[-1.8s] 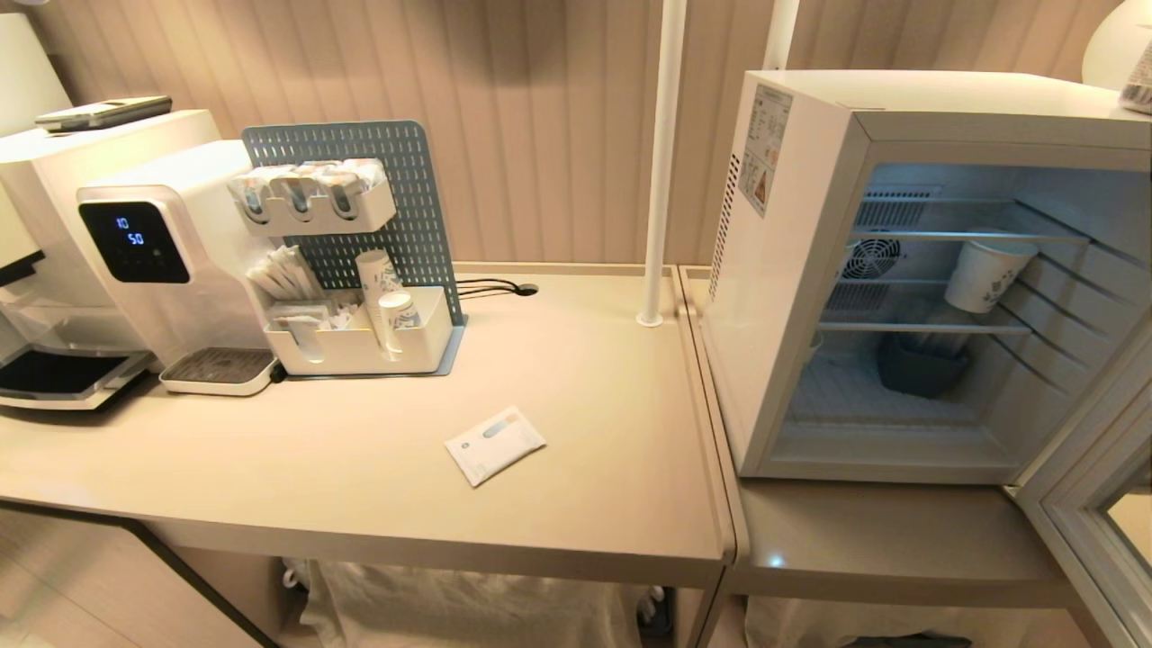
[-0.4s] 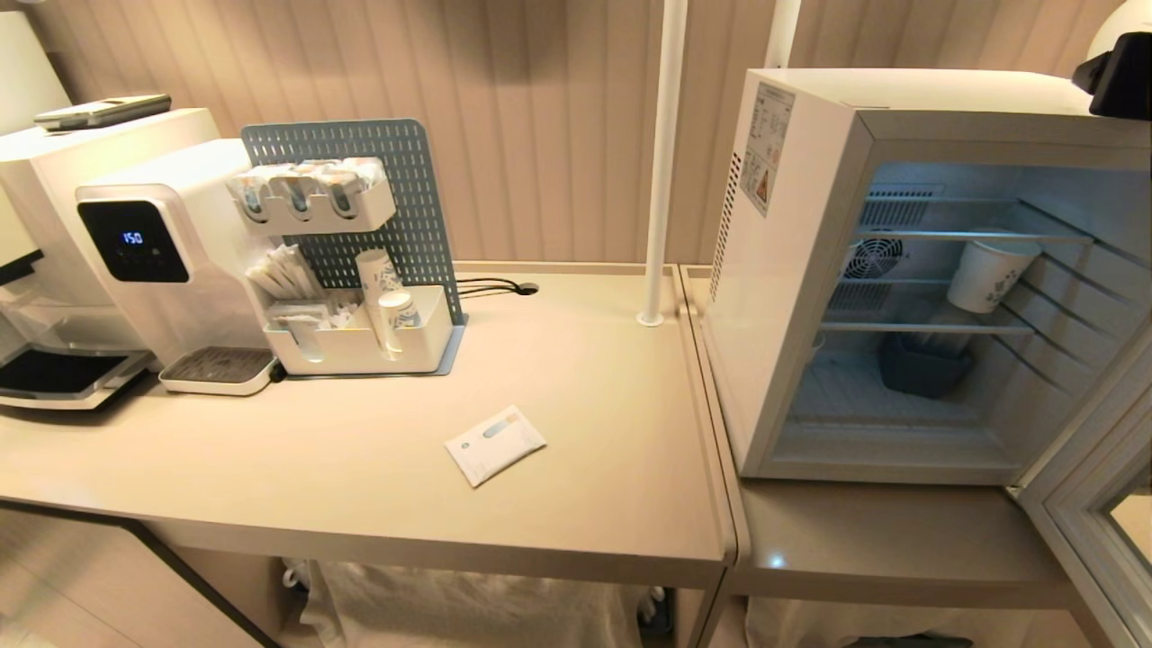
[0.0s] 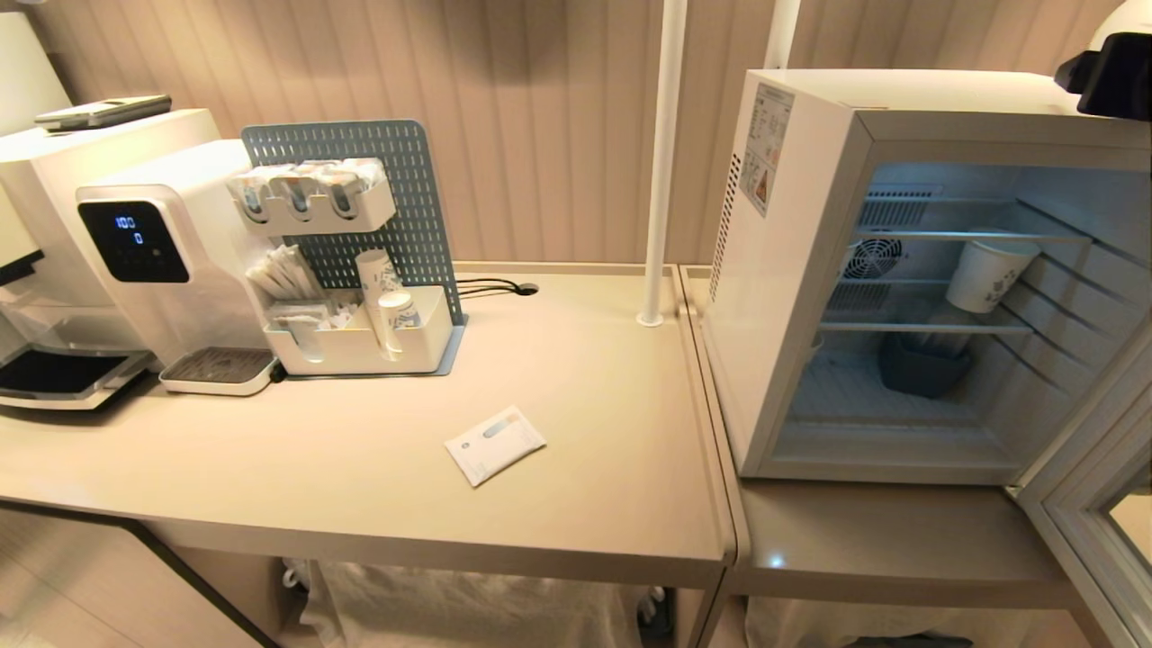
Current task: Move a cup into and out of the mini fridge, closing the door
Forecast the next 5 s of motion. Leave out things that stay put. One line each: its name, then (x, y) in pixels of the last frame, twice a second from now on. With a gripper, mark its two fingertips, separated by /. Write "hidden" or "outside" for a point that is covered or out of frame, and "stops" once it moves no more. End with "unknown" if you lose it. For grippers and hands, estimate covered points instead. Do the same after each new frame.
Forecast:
robot's right gripper: (1051, 68)/outside (1050, 64)/outside (1066, 44)/outside (1080, 39)/outside (1090, 29)/outside (1077, 31)/outside (1073, 40)/outside (1088, 34)/outside (1117, 44)/outside (1127, 48)/outside (1140, 35)/outside

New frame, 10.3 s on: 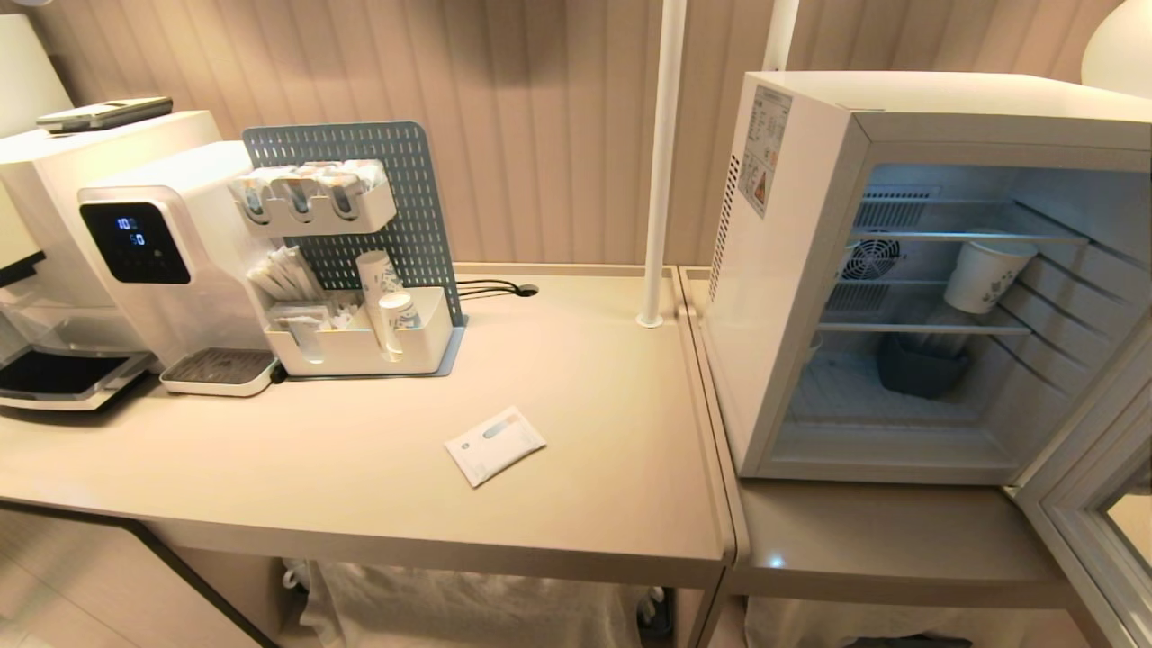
white-framed glass mini fridge door: (1109, 500) (1109, 500) (1109, 500) (1109, 500) (1109, 500) (1109, 500) (1111, 503) (1117, 508) (1119, 514) (1125, 532) (1127, 536)

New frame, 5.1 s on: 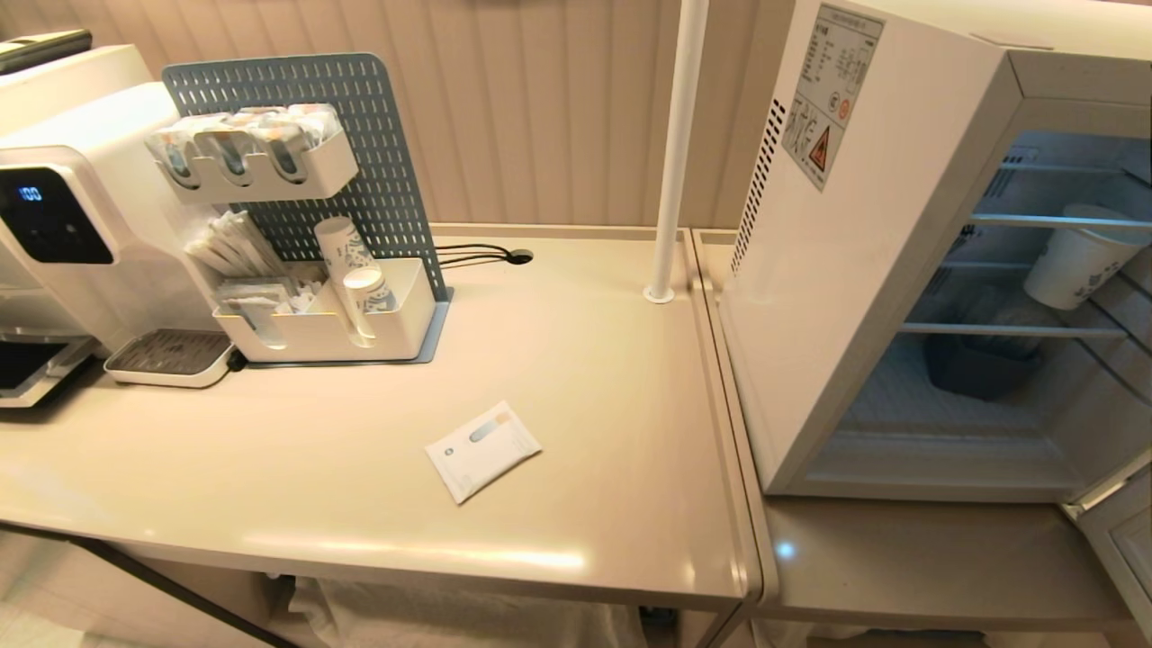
small yogurt cup with foil lid: hidden (1136, 536) (1061, 519) (985, 498) (940, 482) (945, 460) (949, 441) (943, 434) (948, 436) stops
robot's right gripper: outside (1136, 543)/outside (1015, 501)/(1054, 498) (940, 482)/(974, 479) (901, 471)/(932, 470) (910, 440)/(941, 440) (912, 423)/(945, 424) (903, 429)/(935, 431) (903, 447)/(944, 450) (891, 446)/(962, 451) (901, 447)/(992, 449)

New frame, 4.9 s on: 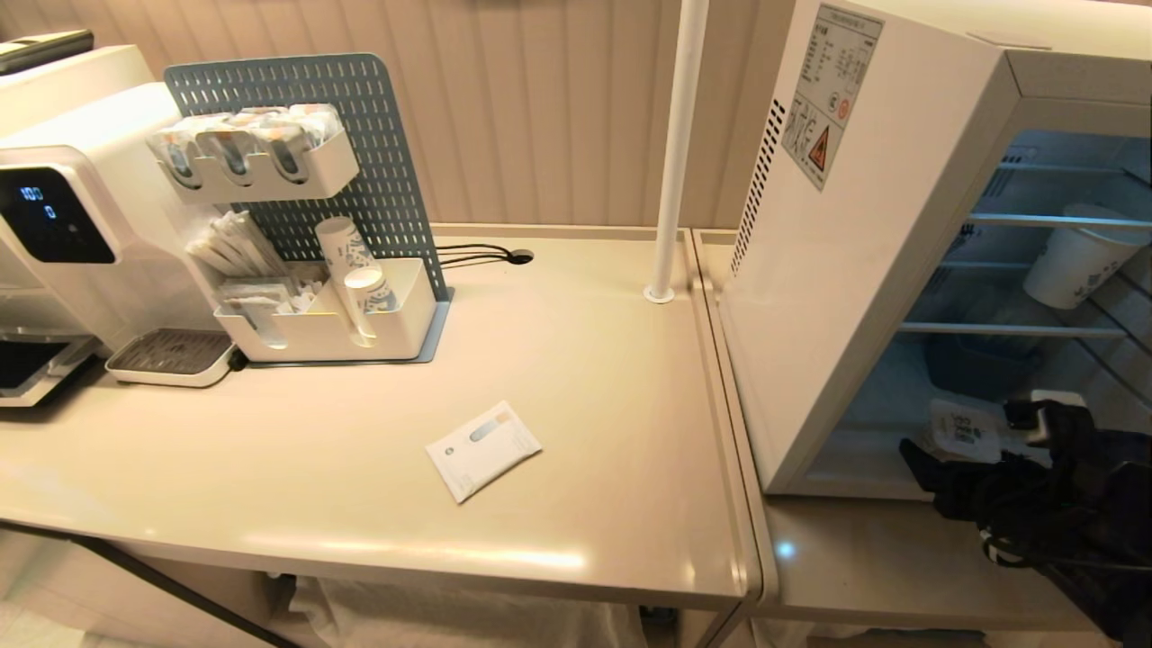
small yogurt cup with foil lid: (952, 437) (952, 437) (952, 437) (952, 437) (952, 437) (952, 437) (950, 438) (933, 443) (916, 448) (895, 447) (873, 438)
white-framed glass mini fridge door: (1127, 536) (1127, 536) (1127, 536) (1127, 536) (1127, 536) (1127, 536) (1126, 535) (1121, 528) (1116, 521) (1112, 501) (1107, 468)
robot's right gripper: (897, 446)/(985, 449) (942, 441)/(1051, 444) (1057, 405)/(1143, 404) (1011, 326)/(1013, 326) outside outside outside stops

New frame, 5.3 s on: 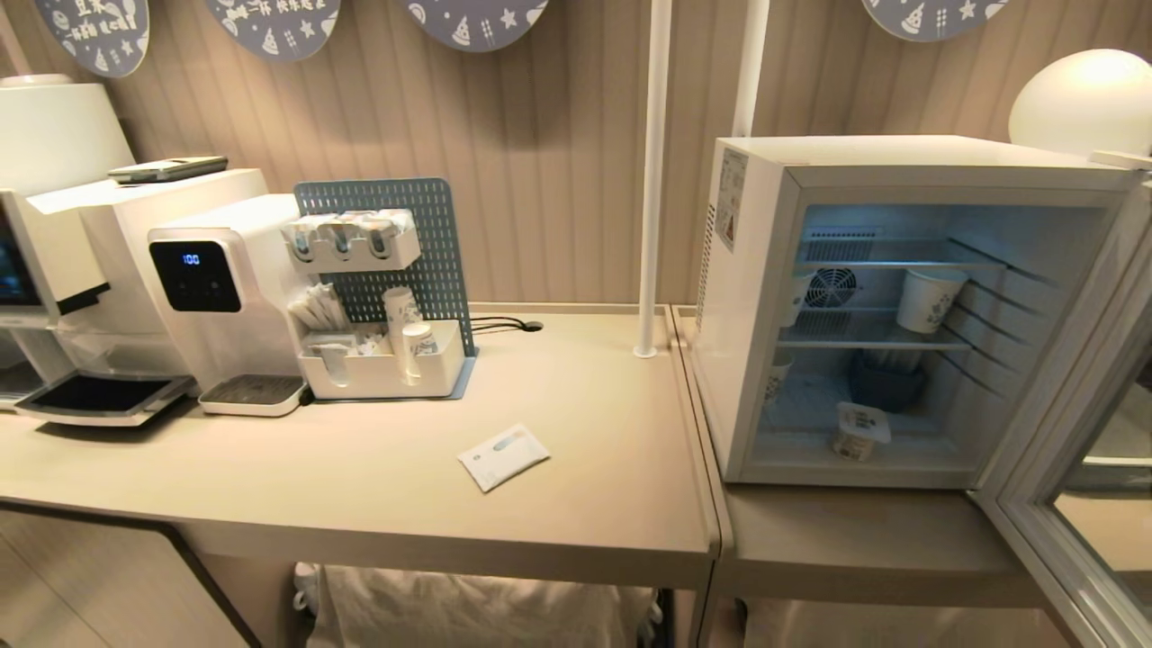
small yogurt cup with foil lid: (859, 432) (824, 391) (796, 365) (767, 358) (717, 358) (670, 360) (617, 358) stops
white-framed glass mini fridge door: (1103, 446) (1076, 398) (1046, 372) (1019, 365) (968, 360) (912, 356) (841, 355) (837, 358) (837, 358) (837, 358) (825, 358)
robot's right gripper: outside outside outside outside outside outside outside (946, 536)/outside outside (1031, 319)/(1031, 319) (948, 382)/(948, 383)

